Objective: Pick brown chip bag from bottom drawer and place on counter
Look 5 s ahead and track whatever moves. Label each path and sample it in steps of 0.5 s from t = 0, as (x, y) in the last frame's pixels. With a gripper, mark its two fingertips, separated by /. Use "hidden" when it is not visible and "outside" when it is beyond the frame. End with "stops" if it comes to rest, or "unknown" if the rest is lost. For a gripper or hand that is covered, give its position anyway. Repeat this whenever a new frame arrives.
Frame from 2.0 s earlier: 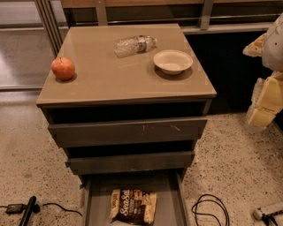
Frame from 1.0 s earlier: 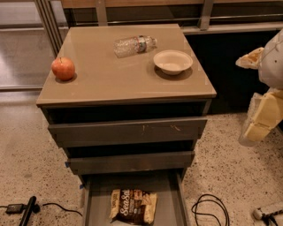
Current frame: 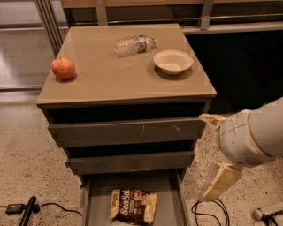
robot gripper: (199, 117)/(204, 200) (189, 127)/(195, 210) (180, 137)/(187, 220) (169, 150)/(177, 224) (163, 163)/(172, 224) (160, 166)/(166, 224) (157, 163)/(161, 222) (154, 159)/(155, 218) (163, 159)/(163, 218) (160, 160)/(160, 219) (156, 166)/(156, 224)

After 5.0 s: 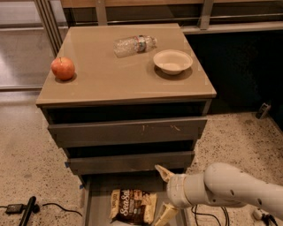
robot gripper: (156, 166)/(156, 224) (153, 172)/(154, 224) (151, 179)/(152, 224) (153, 182)/(152, 224) (161, 177)/(154, 224) (159, 177)/(151, 224) (158, 177)/(149, 224) (156, 178)/(147, 223) (155, 179)/(146, 222) (155, 180)/(146, 222) (155, 182)/(145, 222)

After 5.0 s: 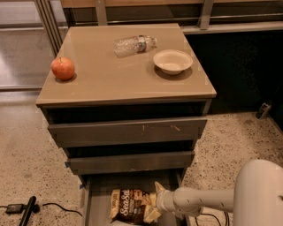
robot gripper: (155, 182)/(145, 222) (152, 185)/(142, 223) (144, 188)/(136, 224) (144, 190)/(136, 224) (144, 192)/(136, 224) (146, 194)/(137, 224) (144, 196)/(137, 224) (142, 201)/(137, 218) (141, 205)/(138, 214) (140, 207)/(138, 213) (143, 209)/(141, 213)

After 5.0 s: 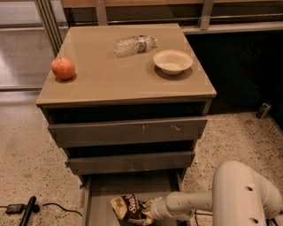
brown chip bag: (132, 210) (137, 205) (141, 200) (142, 199) (138, 200) (139, 199) (141, 197) (145, 190) (145, 179) (143, 165) (140, 137)
robot gripper: (143, 209)/(141, 213) (149, 201)/(148, 205) (156, 195)/(155, 199) (157, 192)/(156, 197) (155, 191)/(154, 196) (155, 190)/(155, 195) (159, 186)/(159, 192) (165, 176)/(166, 182) (166, 162)/(167, 169) (165, 148)/(166, 154) (158, 119)/(160, 126)

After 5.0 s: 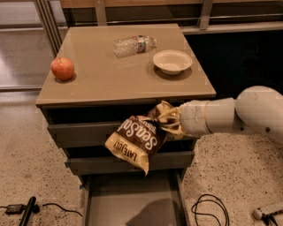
brown chip bag: (140, 137) (139, 120) (138, 109) (139, 94) (137, 83) (133, 73) (130, 63) (117, 63) (111, 67) (107, 70) (107, 70)
robot gripper: (158, 119)/(160, 126) (157, 101)/(159, 108) (156, 90)/(157, 97) (155, 75)/(157, 83) (152, 63)/(153, 71) (147, 53)/(149, 61) (143, 43)/(145, 51) (130, 44)/(132, 51) (122, 48)/(124, 55) (119, 54)/(121, 61) (119, 54)/(121, 61)

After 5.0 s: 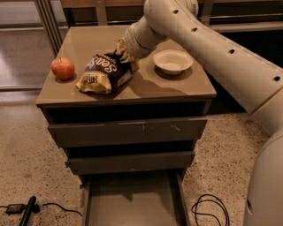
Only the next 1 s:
robot gripper: (119, 54)/(121, 61) (118, 51)/(122, 64) (114, 42)/(123, 72)

